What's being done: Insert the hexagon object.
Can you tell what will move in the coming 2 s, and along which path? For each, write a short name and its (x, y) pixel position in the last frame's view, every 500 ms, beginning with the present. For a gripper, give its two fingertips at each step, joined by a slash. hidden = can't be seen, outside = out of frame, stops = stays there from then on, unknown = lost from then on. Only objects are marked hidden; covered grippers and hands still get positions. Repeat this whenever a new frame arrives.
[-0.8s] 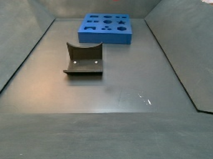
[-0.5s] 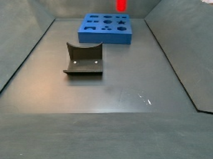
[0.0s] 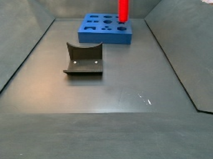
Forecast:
red hexagonal peg: (123, 9) (122, 12) (122, 13) (123, 14) (125, 17)
robot gripper: outside outside outside (117, 3)/(128, 6) (119, 11)/(130, 13)

